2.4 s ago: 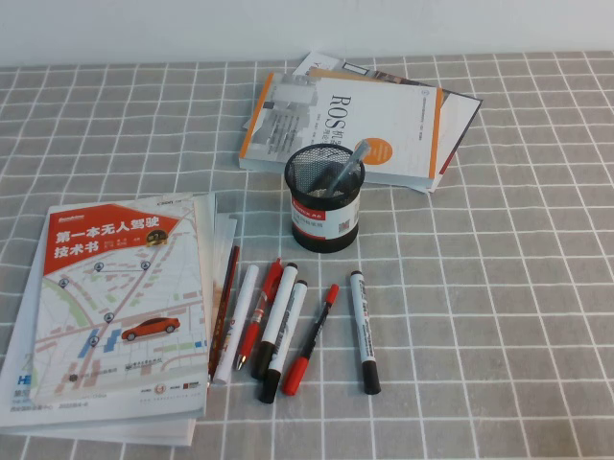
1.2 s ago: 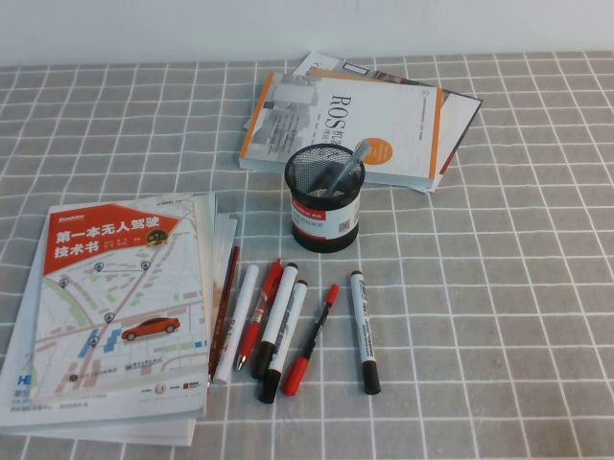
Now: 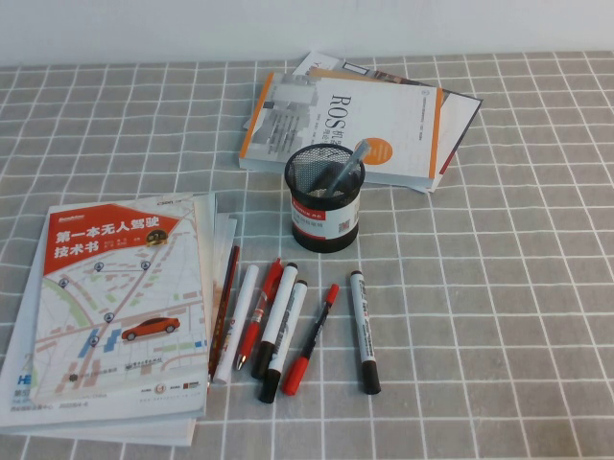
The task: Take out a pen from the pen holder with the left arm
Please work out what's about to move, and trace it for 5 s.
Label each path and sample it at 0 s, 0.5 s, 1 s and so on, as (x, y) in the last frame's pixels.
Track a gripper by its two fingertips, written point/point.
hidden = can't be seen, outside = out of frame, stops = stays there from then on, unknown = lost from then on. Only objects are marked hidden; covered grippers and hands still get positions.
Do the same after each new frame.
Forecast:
translucent grey pen: (337, 183) (337, 183) (337, 183) (337, 183) (337, 183) (333, 168) (327, 144) (331, 152) (351, 210) (396, 256) (397, 276)
black robot gripper: outside (90, 255)/(93, 161) (271, 157)/(290, 125) (310, 160)/(328, 132) (350, 164)/(366, 139) (367, 146)/(380, 118) (370, 115)/(379, 79) (380, 114)/(388, 83) (398, 157)/(412, 150) (416, 199)/(430, 199) (397, 220)/(411, 220)

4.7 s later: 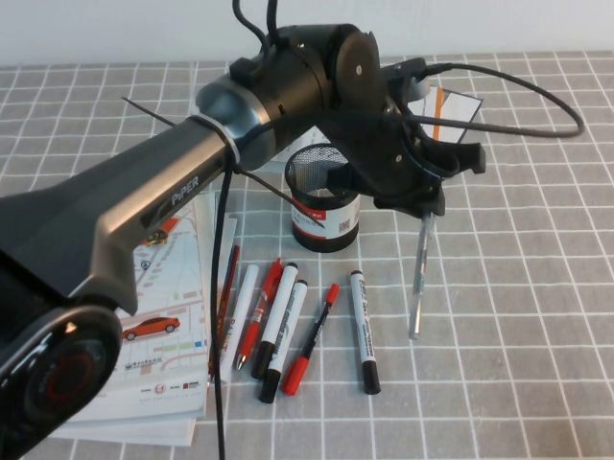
translucent grey pen: (421, 271) (381, 279) (381, 315) (363, 345) (349, 345) (349, 348) (347, 340) stops
black robot gripper: (422, 215)/(436, 214) (380, 224)/(394, 224) (380, 250)/(395, 250) (356, 282)/(370, 281) (341, 284)/(355, 283) (338, 288)/(355, 287) (321, 289)/(348, 281) (331, 349)/(332, 326) (342, 410)/(315, 371) (331, 458)/(289, 402) (235, 458)/(224, 377)

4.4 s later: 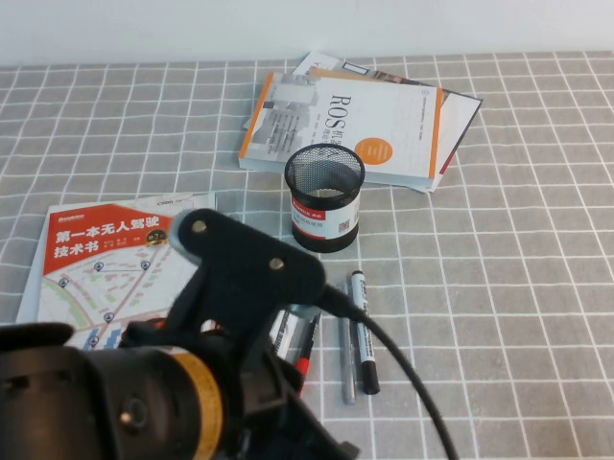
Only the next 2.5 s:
black robot gripper: (350, 458)/(302, 407) (254, 458)/(237, 382) (158, 458)/(173, 356) (10, 458)/(24, 356) outside outside

